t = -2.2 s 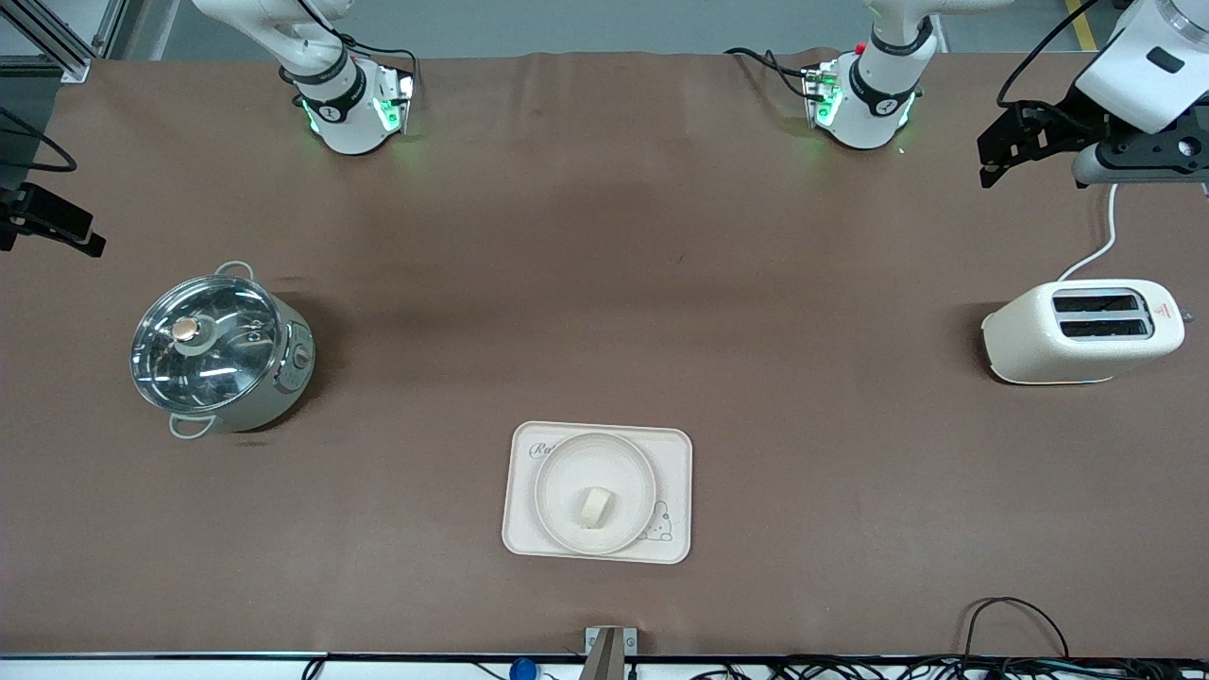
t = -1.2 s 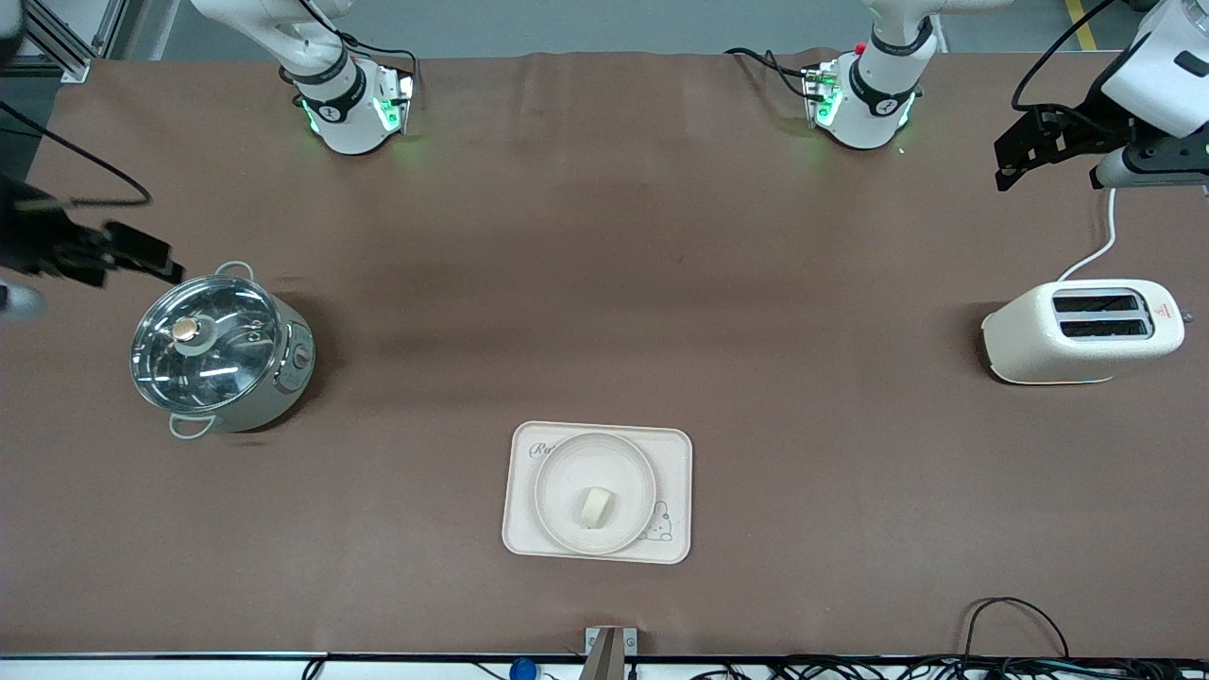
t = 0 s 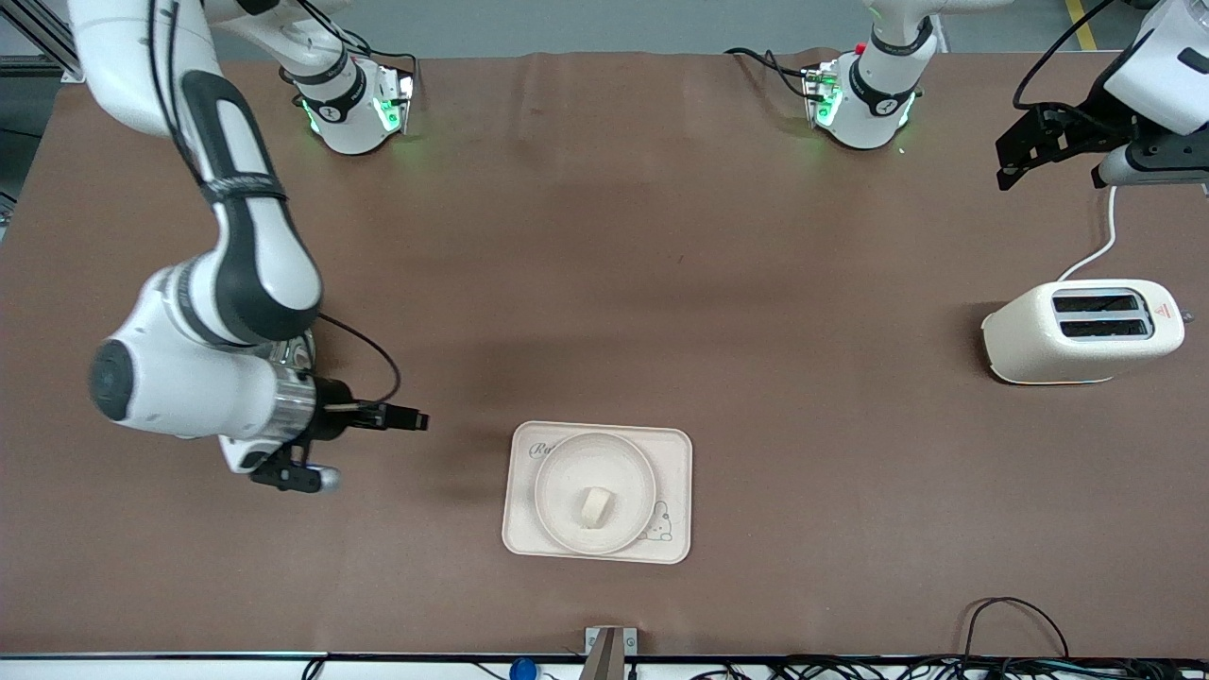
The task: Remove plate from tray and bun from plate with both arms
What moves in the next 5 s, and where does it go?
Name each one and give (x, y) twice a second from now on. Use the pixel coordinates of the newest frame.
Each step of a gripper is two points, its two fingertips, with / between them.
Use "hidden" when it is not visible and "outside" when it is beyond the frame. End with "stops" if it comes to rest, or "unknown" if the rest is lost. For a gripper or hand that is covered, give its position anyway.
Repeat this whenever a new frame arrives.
round cream plate: (595, 491) (595, 491) (595, 491) (595, 491) (595, 491) (595, 491) (599, 494) (593, 444) (582, 377) (595, 352) (603, 352)
small pale bun: (595, 506) (595, 506) (595, 506) (595, 506) (595, 506) (595, 506) (594, 519) (592, 471) (591, 403) (603, 377) (611, 376)
robot's left gripper: (1003, 184)/(1090, 181) (1005, 183)/(1093, 181) (1011, 182)/(1099, 179) (1016, 181)/(1104, 178) (1013, 186)/(1101, 183) (1013, 190)/(1100, 187) (1015, 195)/(1102, 191) (1026, 196)/(1113, 191) (1045, 198)/(1132, 191) (1010, 225)/(1092, 220) (881, 303)/(950, 297)
robot's right gripper: (376, 418)/(423, 423) (445, 444)/(489, 451) (506, 447)/(547, 454) (517, 458)/(541, 463) (528, 469)/(550, 474) (535, 477)/(549, 481) (541, 483)/(543, 483) (555, 449)/(557, 449) (528, 392)/(530, 392) (542, 367)/(544, 367) (552, 370)/(554, 369)

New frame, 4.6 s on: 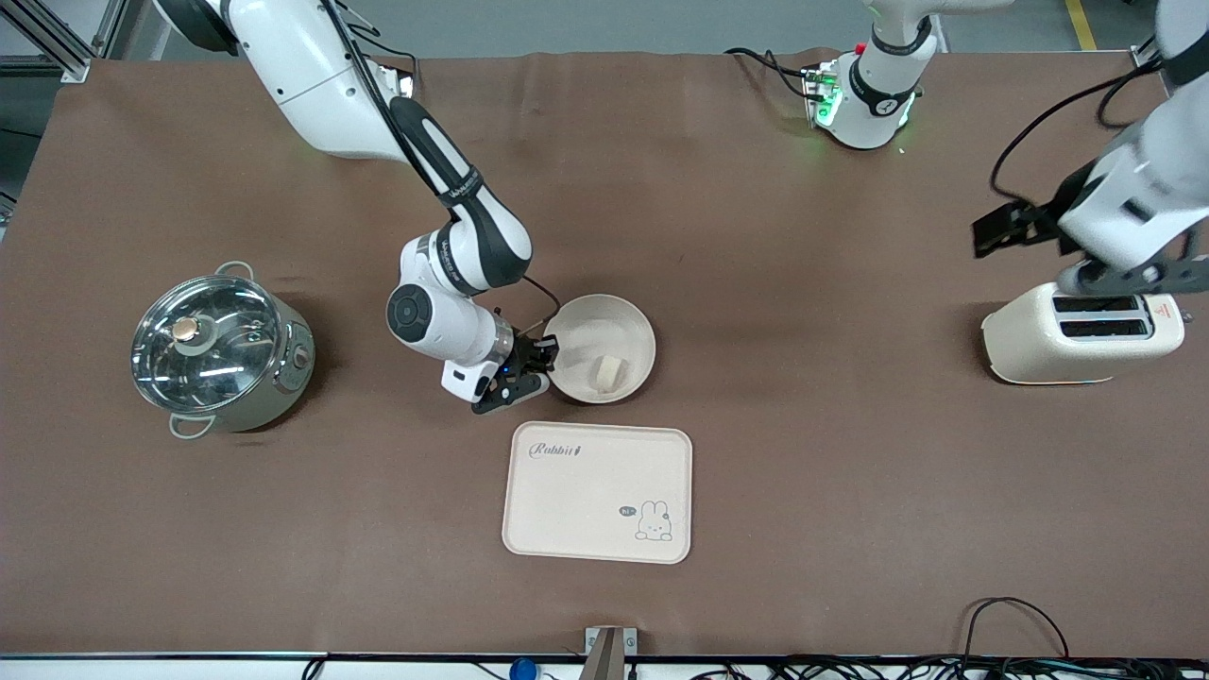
small pale bun: (606, 372) (612, 378) (612, 379) (612, 380) (612, 380) hidden hidden hidden hidden hidden (837, 389)
robot's left gripper: (982, 248)/(1060, 245) (846, 319)/(911, 310) (742, 366)/(796, 347) (666, 375)/(713, 353) (619, 377)/(663, 366) (596, 379)/(638, 371) (588, 382)/(626, 375) (596, 383)/(616, 379) (595, 385)/(599, 384) (733, 398)/(737, 396) (833, 402)/(840, 398)
robot's right gripper: (547, 367)/(548, 366) (552, 372)/(553, 371) (541, 377)/(562, 367) (518, 381)/(557, 373) (392, 402)/(439, 396) (230, 354)/(286, 349) (88, 256)/(151, 262) (39, 237)/(111, 249) (52, 231)/(129, 237) (66, 231)/(145, 235) (44, 230)/(126, 234)

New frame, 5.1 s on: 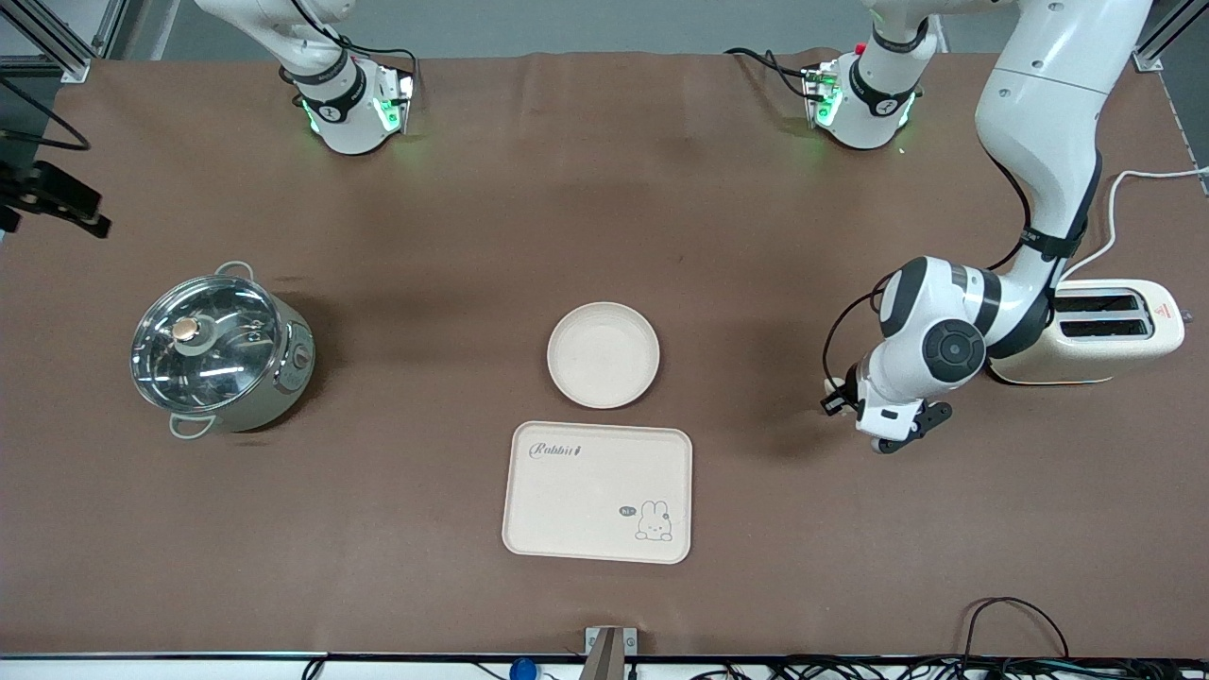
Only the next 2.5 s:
small pale bun: (837, 389) (869, 393) stops
robot's left gripper: (835, 401)/(844, 395) (842, 416)/(875, 395) (857, 436)/(900, 409) (966, 366)/(1037, 347) (1034, 256)/(1120, 254) (1007, 180)/(1091, 182)
robot's right gripper: (18, 223)/(102, 229) outside/(54, 199) outside/(83, 218) (9, 217)/(91, 223) stops

